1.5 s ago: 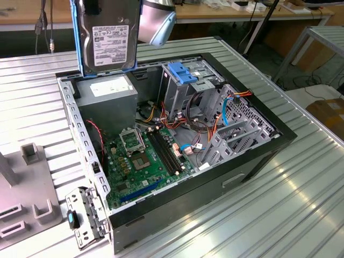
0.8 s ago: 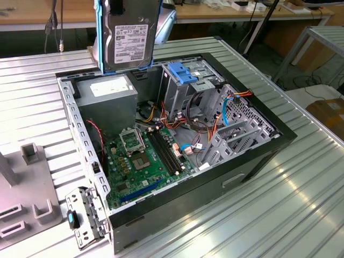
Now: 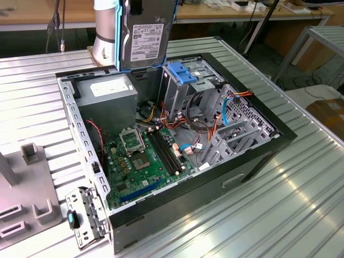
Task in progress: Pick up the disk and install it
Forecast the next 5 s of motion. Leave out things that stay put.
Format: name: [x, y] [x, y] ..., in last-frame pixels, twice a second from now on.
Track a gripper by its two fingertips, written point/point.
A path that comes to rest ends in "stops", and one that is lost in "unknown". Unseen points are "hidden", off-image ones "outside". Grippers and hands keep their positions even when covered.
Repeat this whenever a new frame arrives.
hard disk in blue caddy: [146, 30] [146, 30] [147, 30] [151, 33] [155, 36] [159, 39] [163, 44] [166, 48] [171, 52] [178, 58] [187, 61]
gripper: [129, 7]/[136, 14] [130, 7]/[136, 14] [130, 7]/[137, 14] [132, 10]/[139, 17] [137, 16]/[143, 24] [143, 18]/[150, 26] [147, 23]/[155, 31] [150, 26]/[157, 34] [156, 31]/[164, 39] [164, 36]/[172, 45] [175, 38]/[183, 46]

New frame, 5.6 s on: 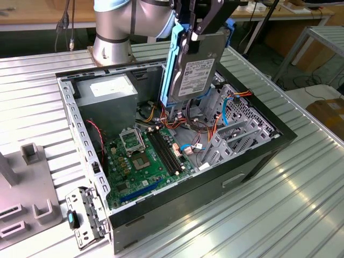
hard disk in blue caddy: [196, 66] [199, 71] [207, 76] [218, 81] [224, 87] [231, 95] [242, 95] [249, 96] [250, 98] [251, 100] [252, 101]
gripper: [182, 43]/[191, 51] [187, 48]/[196, 57] [202, 51]/[211, 60] [208, 58]/[218, 66] [213, 64]/[223, 73] [222, 72]/[233, 81] [238, 73]/[249, 81] [248, 74]/[259, 82] [249, 76]/[260, 84] [249, 77]/[259, 85] [249, 79]/[259, 88]

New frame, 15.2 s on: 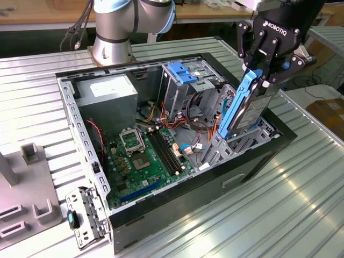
hard disk in blue caddy: [250, 104] [248, 107] [246, 110] [244, 115] [241, 119] [239, 123] [239, 124] [229, 141] stops
gripper: [248, 83]/[258, 92] [247, 86]/[257, 94] [244, 91]/[253, 100] [240, 98]/[249, 107] [237, 103]/[246, 112] [235, 108]/[244, 116] [235, 108]/[243, 116] [234, 107]/[244, 117] [246, 110]/[246, 110] [249, 109]/[250, 109] [251, 109]/[251, 109]

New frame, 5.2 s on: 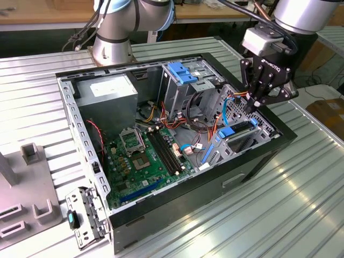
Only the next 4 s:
gripper: [251, 109]/[251, 109] [251, 109]/[251, 109] [257, 106]/[257, 106] [253, 96]/[253, 96] [249, 92]/[249, 92] [248, 92]/[248, 92] [249, 91]/[249, 91] stops

